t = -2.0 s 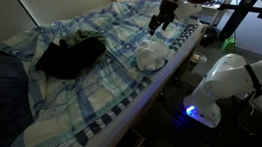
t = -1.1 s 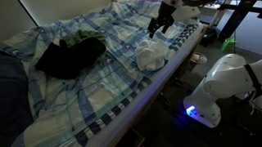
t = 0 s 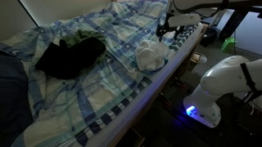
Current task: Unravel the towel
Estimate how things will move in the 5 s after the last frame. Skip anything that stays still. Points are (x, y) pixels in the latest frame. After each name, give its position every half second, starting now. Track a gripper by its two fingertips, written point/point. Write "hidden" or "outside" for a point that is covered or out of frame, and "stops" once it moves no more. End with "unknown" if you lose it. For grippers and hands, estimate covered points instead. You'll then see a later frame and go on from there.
gripper: (173, 39)/(160, 41) (172, 43)/(160, 47) (170, 46)/(159, 51) (170, 46)/(159, 51) (171, 44)/(160, 49) (173, 42)/(161, 45) (171, 43)/(161, 47) (164, 46)/(155, 48) (158, 46)/(154, 47) (155, 43)/(155, 43) (149, 40)/(149, 40)

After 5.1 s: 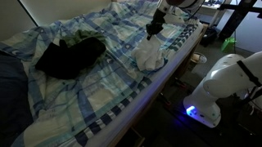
white towel: (148, 53) (145, 50) (143, 47) (142, 45) (140, 44) (136, 44) (137, 42) (138, 40) (139, 39) (140, 38) (140, 43)
gripper: (148, 39)/(148, 39) (142, 30)/(141, 30) (134, 21)/(134, 21) (132, 18)/(131, 18) (125, 16)/(124, 15) (116, 7)/(115, 6) (120, 1)/(120, 1) outside outside outside (136, 1)/outside

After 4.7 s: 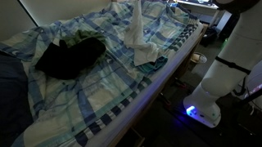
white towel: (140, 38) (141, 47) (141, 47) (141, 47) (141, 47) (141, 47) (141, 47) (142, 47) (143, 43) (147, 39) (149, 36)
gripper: outside (132, 5)/(124, 1) (127, 19)/(115, 16) (131, 33)/(120, 33) (136, 41)/(125, 43) (139, 45)/(129, 50) (137, 45)/(132, 47) (133, 40)/(133, 41) (141, 20)/(140, 20) (152, 10)/(152, 10) (162, 9)/(162, 9)

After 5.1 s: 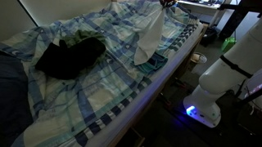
white towel: (149, 36) (151, 35) (153, 35) (154, 35) stops
gripper: (163, 10)/(163, 10) (168, 17)/(168, 17) (169, 18)/(169, 17) (171, 19)/(170, 19) (168, 18)/(162, 16) (158, 18)/(149, 15) (152, 26)/(141, 25) (154, 31)/(144, 30) (154, 36)/(144, 36) (152, 39)/(142, 39) (149, 38)/(139, 37)

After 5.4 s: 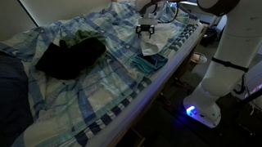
gripper: (149, 38)/(139, 38) (148, 39)/(140, 39) (146, 38)/(144, 38) (144, 35)/(144, 35) (148, 25)/(148, 25) (158, 19)/(157, 19) (168, 17)/(167, 17) (172, 18)/(171, 18) (171, 19)/(170, 19) (175, 18)/(174, 18) (179, 18)/(178, 18)

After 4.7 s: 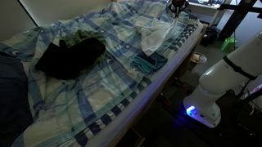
white towel: (156, 36) (157, 36) (157, 36) (157, 36) (157, 36) (157, 36) (158, 37) (161, 38) (161, 39) stops
gripper: (177, 17)/(176, 17) (180, 19)/(179, 19) (180, 21)/(179, 21) (180, 21)/(179, 21) (180, 21)/(179, 21) (180, 21)/(179, 21) (185, 25)/(184, 25) (191, 32)/(190, 32) (194, 35)/(191, 36) (197, 29)/(187, 33) (193, 22)/(179, 26)

